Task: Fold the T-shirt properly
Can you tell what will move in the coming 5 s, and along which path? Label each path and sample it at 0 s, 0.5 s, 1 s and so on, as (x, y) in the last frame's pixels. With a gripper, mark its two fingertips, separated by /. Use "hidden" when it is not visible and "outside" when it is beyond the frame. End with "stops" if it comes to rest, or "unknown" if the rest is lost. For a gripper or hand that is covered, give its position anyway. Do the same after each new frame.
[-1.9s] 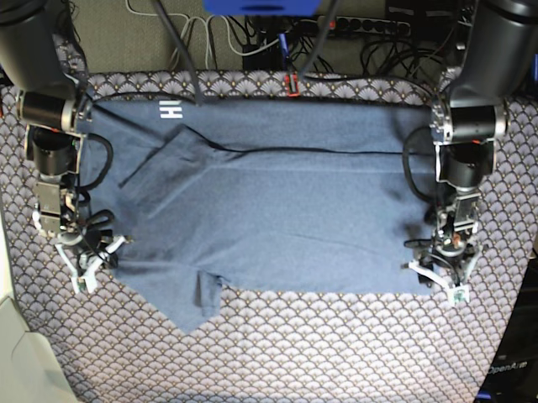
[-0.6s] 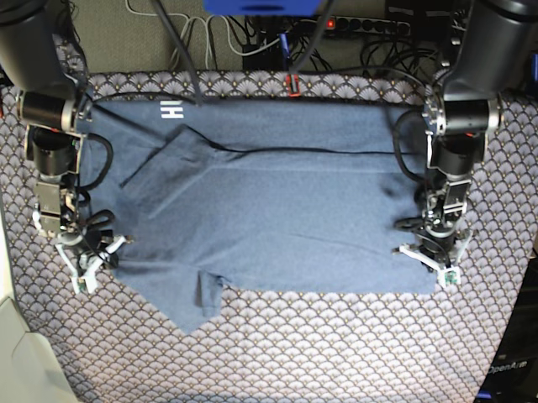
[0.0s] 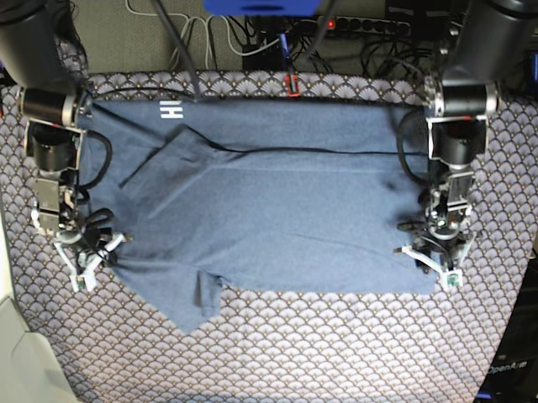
blue T-shirt with white lettering: (257, 200) (257, 200) (257, 200) (257, 200) (260, 194) (267, 181) (269, 169) (267, 158) (266, 154) (265, 152) (264, 150)
robot's left gripper: (438, 269)/(423, 272) (447, 259)/(419, 269) (448, 258)/(426, 266) (431, 265)/(430, 265) (423, 266)/(422, 266) (447, 246)/(447, 246) (458, 229)/(457, 229) (467, 200)/(466, 201) (470, 178)/(470, 178) stops
robot's right gripper: (115, 260)/(113, 260) (113, 258)/(112, 258) (114, 258)/(112, 258) (113, 258)/(112, 258) (106, 255)/(104, 255) (109, 234)/(107, 235) (102, 208)/(101, 209) (98, 173)/(96, 174) (103, 159)/(101, 160) (92, 158)/(90, 159) (90, 145)/(88, 146)

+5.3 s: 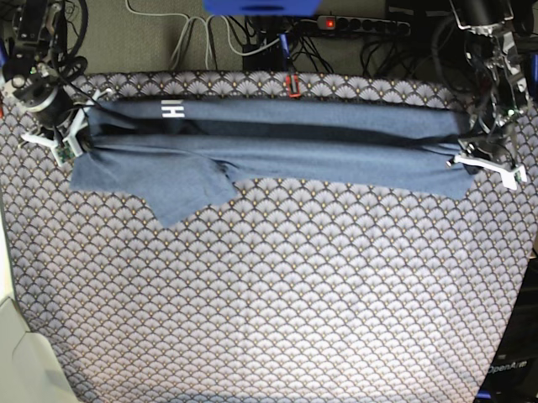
robot's left gripper: (470, 171)/(470, 171) (479, 161)/(461, 172) stops
robot's right gripper: (90, 147)/(88, 148) (88, 144)/(86, 145) (91, 137)/(78, 145) (84, 167)/(58, 182) (145, 217)/(123, 236) (168, 213)/(147, 228) (170, 215)/(157, 224) (167, 216)/(165, 217) (145, 198)/(143, 200) (116, 149)/(114, 151) (127, 139)/(125, 140)

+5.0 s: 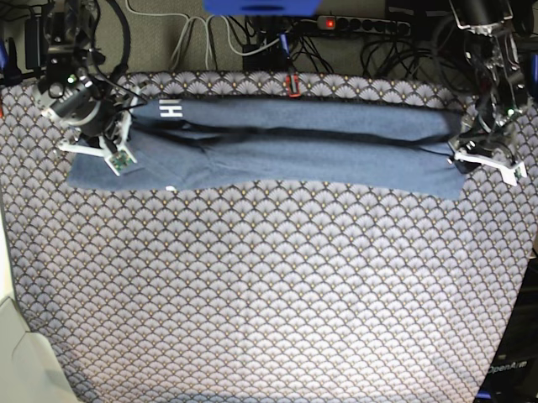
blue T-shirt with white lettering: (262, 145) (262, 145) (261, 145) (256, 146) (243, 147) (230, 147) (218, 147) (213, 147) (207, 144) stops
robot's left gripper: (476, 160)/(458, 172) (469, 163)/(450, 173) (452, 166)/(432, 174) (442, 165)/(438, 167) (422, 186)/(418, 187) (358, 180)/(353, 180) (302, 192)/(297, 191) (266, 190)/(261, 189) (239, 172)/(235, 170) (239, 181)/(229, 177) (233, 175)/(215, 170)

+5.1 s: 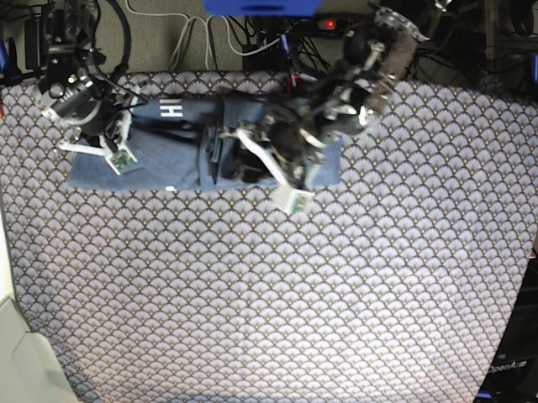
robot's left gripper: (240, 178)/(223, 174) (338, 170)/(318, 168) (344, 167)/(311, 163) (345, 166)/(313, 163) (347, 162)/(315, 159) (347, 162)/(315, 160) (351, 162)/(319, 159) stops
robot's right gripper: (126, 138)/(124, 139) (125, 140)/(123, 141) (119, 133)/(112, 138) (87, 154)/(68, 165) (87, 157)/(57, 170) (102, 147)/(73, 158) (96, 154)/(67, 162) (102, 147)/(74, 153) (105, 139)/(76, 145) (105, 139)/(76, 144) (109, 140)/(99, 142)

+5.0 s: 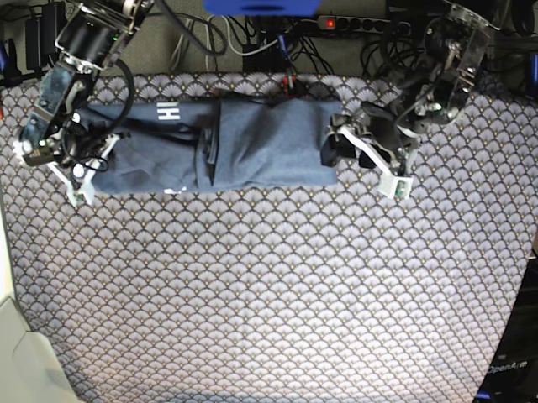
blue T-shirt with white lettering: (208, 145) (199, 139) (198, 143) (209, 144) (224, 146) (238, 147) (229, 146) (231, 145) (243, 147) (256, 148) (257, 149)
robot's left gripper: (354, 165)/(321, 161) (358, 167)/(325, 162) (393, 151)/(362, 152) (393, 138)/(362, 139) (411, 138)/(380, 142) (424, 139)/(395, 143) (420, 139)/(391, 144) (423, 146)/(394, 152) (425, 140)/(396, 146) (424, 139)/(396, 146) (424, 135)/(396, 142)
robot's right gripper: (109, 140)/(99, 142) (87, 139)/(83, 140) (88, 150)/(84, 151) (132, 157)/(129, 159) (189, 163)/(185, 165) (215, 166)/(211, 169) (184, 164)/(180, 167) (194, 160)/(191, 163) (240, 157)/(237, 160) (276, 143)/(273, 147) (295, 140)/(291, 147)

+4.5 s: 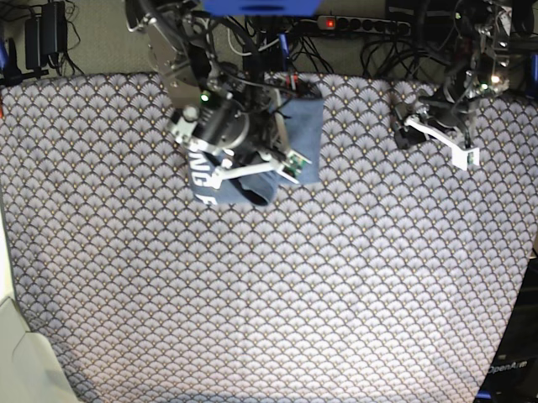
blue T-shirt with white lettering: (256, 148) (257, 149) (256, 149) (256, 149) (256, 149) (258, 148) (260, 146) (263, 144) stops
robot's left gripper: (424, 139)/(396, 146) (424, 135)/(396, 142) (424, 135)/(396, 142) (426, 129)/(397, 136) (426, 129)/(397, 136) (425, 131)/(396, 137) (425, 130)/(396, 137) (425, 130)/(396, 136) (425, 127)/(396, 134) (421, 128)/(392, 135) (383, 117)/(383, 117)
robot's right gripper: (276, 143)/(273, 147) (295, 140)/(291, 147) (357, 104)/(348, 128) (316, 156)/(303, 180) (214, 217)/(195, 232) (234, 162)/(229, 165) (297, 138)/(294, 142) (293, 163)/(288, 170) (321, 143)/(317, 151) (307, 183)/(303, 191) (193, 238)/(182, 247)

